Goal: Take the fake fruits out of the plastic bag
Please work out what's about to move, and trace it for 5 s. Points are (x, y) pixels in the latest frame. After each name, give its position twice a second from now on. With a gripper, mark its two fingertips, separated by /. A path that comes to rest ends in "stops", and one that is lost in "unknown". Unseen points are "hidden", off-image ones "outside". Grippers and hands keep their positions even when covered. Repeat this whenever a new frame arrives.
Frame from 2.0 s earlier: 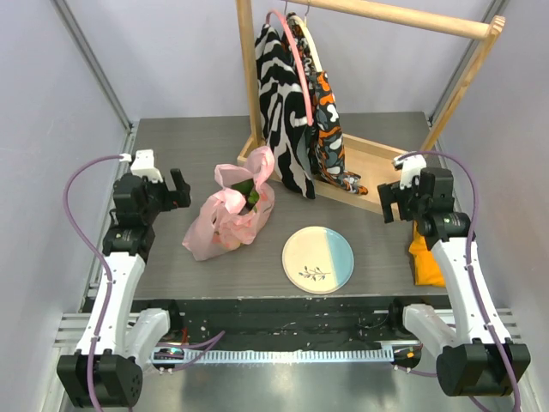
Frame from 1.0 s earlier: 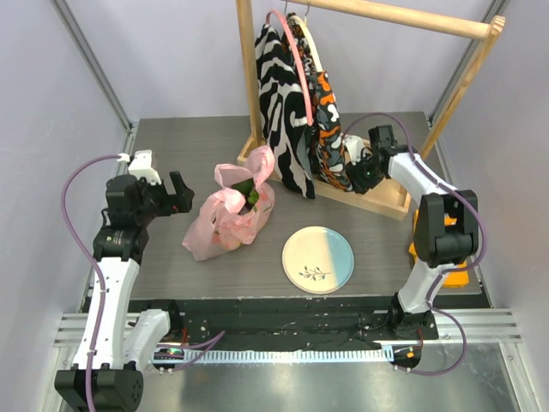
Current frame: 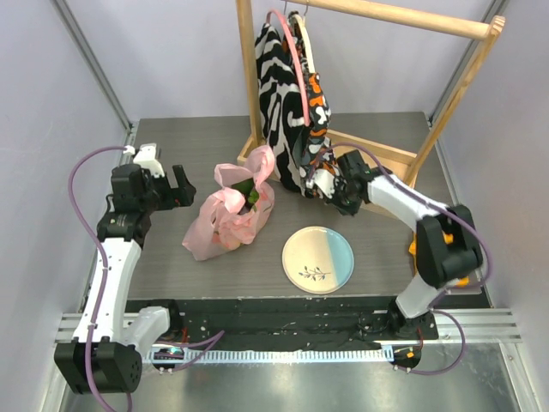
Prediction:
wooden clothes rack: (371, 108) (364, 97) (349, 89) (343, 86) stops
orange camouflage garment on cream hanger: (314, 111) (307, 102) (316, 95) (321, 95) stops
pink plastic bag: (231, 208) (231, 208) (231, 208) (231, 208) (230, 207) (229, 207) (226, 206) (218, 192) (219, 163) (243, 197) (243, 197)
dark purple mangosteen: (251, 201) (251, 201) (251, 201) (251, 201) (251, 201) (251, 200) (253, 199) hidden hidden (265, 198) (265, 198)
robot's left gripper: (165, 191)/(194, 188) (162, 194)/(191, 190) (171, 173)/(198, 175) (176, 183)/(202, 205) (215, 180)/(232, 202) (224, 190)/(225, 191) (216, 195)/(216, 196) (149, 130)/(149, 130) (160, 143)/(161, 142) (192, 222)/(193, 222) (187, 215)/(191, 216)
robot's right gripper: (343, 212)/(343, 212) (339, 184)/(339, 184) (349, 176)/(359, 165) (336, 181)/(357, 157) (264, 172)/(281, 158) (256, 169)/(269, 154) (252, 168)/(264, 158) (226, 121)/(226, 121) (274, 111)/(274, 110) (291, 183)/(304, 162) (265, 182)/(269, 170)

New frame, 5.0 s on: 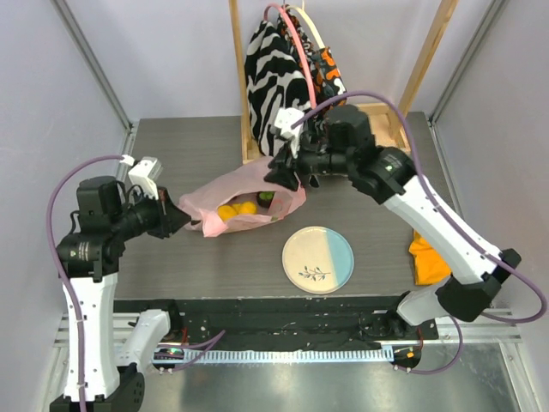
pink plastic bag: (243, 197) (245, 200) (245, 201) (245, 202) (243, 203) (243, 205) (245, 211) (243, 214) (236, 215) (235, 211) (234, 209)
yellow lemon: (246, 209) (246, 211) (246, 211) (246, 211) (247, 212) (247, 212) (247, 212) (244, 217) (243, 215) (242, 217) (241, 219)
robot's left gripper: (189, 216)/(190, 216) (188, 224)/(208, 239) (203, 210)/(220, 210) (215, 204)/(216, 204) (200, 235)/(217, 247) (205, 231)/(206, 231) (202, 257)/(203, 257) (206, 254)/(207, 254) (207, 255)/(207, 255) (207, 252)/(208, 252) (208, 250)/(208, 250)
robot's right gripper: (265, 177)/(269, 164) (267, 209)/(270, 200) (261, 218)/(263, 208) (251, 219)/(253, 211) (213, 228)/(214, 221) (207, 233)/(210, 227) (275, 232)/(278, 226) (259, 224)/(266, 210) (261, 211)/(275, 195) (254, 209)/(267, 195) (249, 209)/(264, 194)

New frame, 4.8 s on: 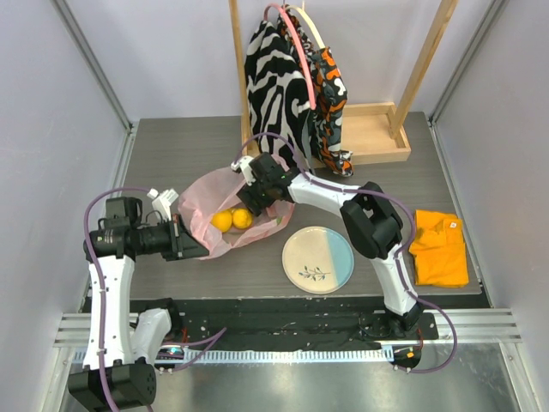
pink plastic bag: (235, 209) (233, 207) (244, 204) (262, 206) (248, 195) (242, 192) (239, 195) (207, 190) (178, 193) (170, 215) (163, 233)
dark purple mangosteen: hidden hidden (283, 209) (304, 231) (268, 210) (248, 210) (240, 228) (244, 237) (278, 243) (319, 247) (328, 246)
yellow apple: (221, 221) (219, 221) (220, 217) (234, 219) (235, 222) (230, 224) (227, 225) (201, 206) (180, 190) hidden (173, 252)
yellow lemon: (242, 218) (239, 221) (242, 217) (254, 219) hidden hidden hidden hidden hidden hidden hidden
dark green avocado: hidden hidden (262, 190) hidden hidden hidden hidden hidden hidden hidden (180, 231)
dark red grapes: hidden hidden (226, 199) hidden (248, 186) hidden hidden hidden hidden hidden (172, 223)
robot's left gripper: (208, 251)/(208, 251) (208, 250)/(208, 249) (208, 241)/(209, 241) (209, 226)/(209, 226) (208, 213)/(208, 213) (199, 168)/(199, 168) (198, 171)/(198, 171) (169, 137)/(170, 136) (153, 124)/(154, 123) (173, 171)/(174, 171) (177, 204)/(177, 204)
robot's right gripper: (252, 210)/(266, 195) (245, 208)/(259, 196) (264, 208)/(276, 194) (307, 248)/(309, 227) (270, 231)/(268, 212) (256, 222)/(252, 205) (244, 255)/(241, 244) (248, 256)/(241, 240) (265, 244)/(260, 226) (330, 271)/(333, 252) (322, 255)/(331, 238)

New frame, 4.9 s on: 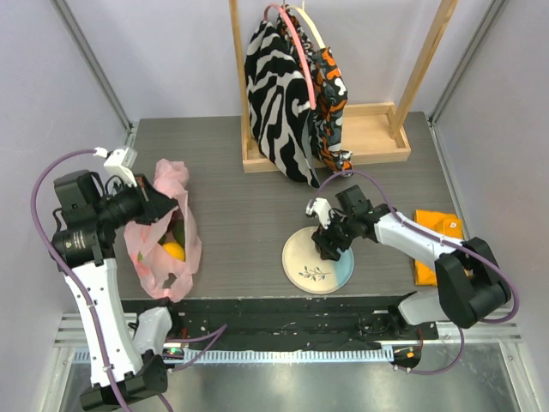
pink plastic bag: (163, 233) (163, 233) (163, 232) (162, 227) (175, 223) (192, 226) (189, 228) (190, 232) stops
dark purple mangosteen: (327, 244) (334, 261) (337, 272) stops
yellow apple: (173, 252) (172, 252) (171, 251) (169, 247) (167, 240) hidden hidden (198, 255) (198, 255) stops
dark green avocado: (180, 231) hidden hidden hidden hidden (198, 224) (197, 225) (198, 227) (199, 227) (198, 227) hidden
dark red grapes: (172, 223) hidden hidden (168, 218) (166, 210) hidden hidden hidden hidden hidden hidden
robot's left gripper: (176, 200)/(176, 200) (178, 211)/(178, 211) (177, 198)/(177, 198) (175, 188)/(175, 188) (168, 180)/(169, 180) (189, 234)/(189, 234) (182, 230)/(183, 230) (178, 226)/(179, 226) stops
robot's right gripper: (322, 256)/(330, 240) (314, 243)/(327, 220) (215, 238)/(220, 215) (166, 253)/(170, 240) (200, 203)/(219, 200) (243, 220)/(256, 209) (204, 225)/(214, 216) (202, 241)/(211, 233) (230, 259)/(236, 247) (193, 235)/(200, 226) (193, 248)/(209, 232)

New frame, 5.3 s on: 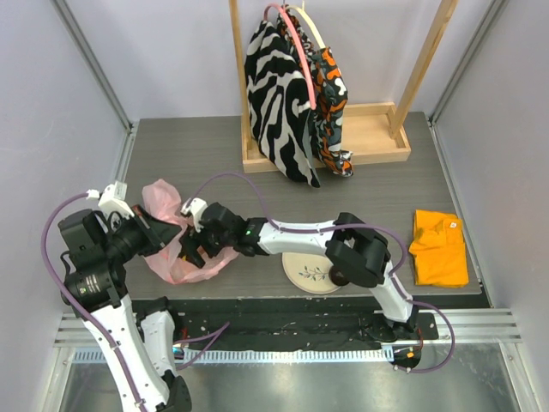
pink plastic bag: (185, 237) (181, 243) (191, 235) (197, 229) (197, 228) (197, 228) (197, 228) (197, 232) (193, 233) (191, 233) (202, 231)
yellow apple: (190, 256) (194, 264) (206, 245) (233, 236) (306, 246) (317, 241) (319, 239) (306, 258) (306, 272) (309, 280) (311, 282)
robot's left gripper: (178, 225)/(179, 225) (178, 226)/(179, 226) (178, 226)/(179, 226) (176, 218)/(176, 218) (173, 210)/(174, 210) (174, 211)/(174, 211) (175, 211)/(175, 211) (179, 214)/(179, 214) (178, 220)/(178, 220) (181, 223)/(182, 223) (181, 214)/(181, 214)
robot's right gripper: (187, 261)/(204, 241) (183, 277)/(199, 255) (200, 250)/(213, 233) (228, 244)/(234, 224) (301, 257)/(307, 235) (312, 252)/(321, 232) (311, 250)/(322, 231) (274, 219)/(285, 197) (209, 234)/(216, 219) (191, 230)/(200, 216) (243, 202)/(260, 190)

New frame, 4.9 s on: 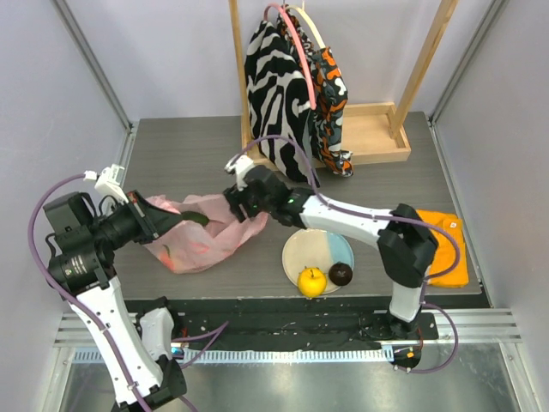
pink plastic bag: (202, 232) (202, 226) (196, 226) (200, 230) (204, 233) (202, 233) (199, 229) (198, 229) (204, 234) (213, 235) (241, 224)
dark green avocado: (194, 220) (192, 219) (192, 219) hidden (197, 224) (197, 222) hidden hidden (206, 213) (215, 217) (247, 207)
green lime: hidden hidden hidden hidden (218, 241) (219, 244) (217, 243) (216, 242) (223, 248) (227, 251) hidden
robot's left gripper: (180, 214)/(181, 214) (188, 225)/(189, 225) (189, 230)/(189, 230) (189, 232)/(189, 232) (186, 232)/(186, 232) (172, 243)/(172, 243) (179, 250)/(179, 250) (182, 250)/(182, 250) (188, 255)/(188, 255) (188, 257)/(189, 257) (185, 243)/(185, 242)
robot's right gripper: (232, 209)/(248, 196) (250, 201)/(262, 189) (217, 219)/(225, 212) (208, 202)/(214, 197) (235, 270)/(238, 262) (207, 238)/(218, 222) (189, 231)/(207, 211) (188, 232)/(202, 217) (207, 232)/(211, 227) (226, 231)/(228, 226) (286, 198)/(288, 191)

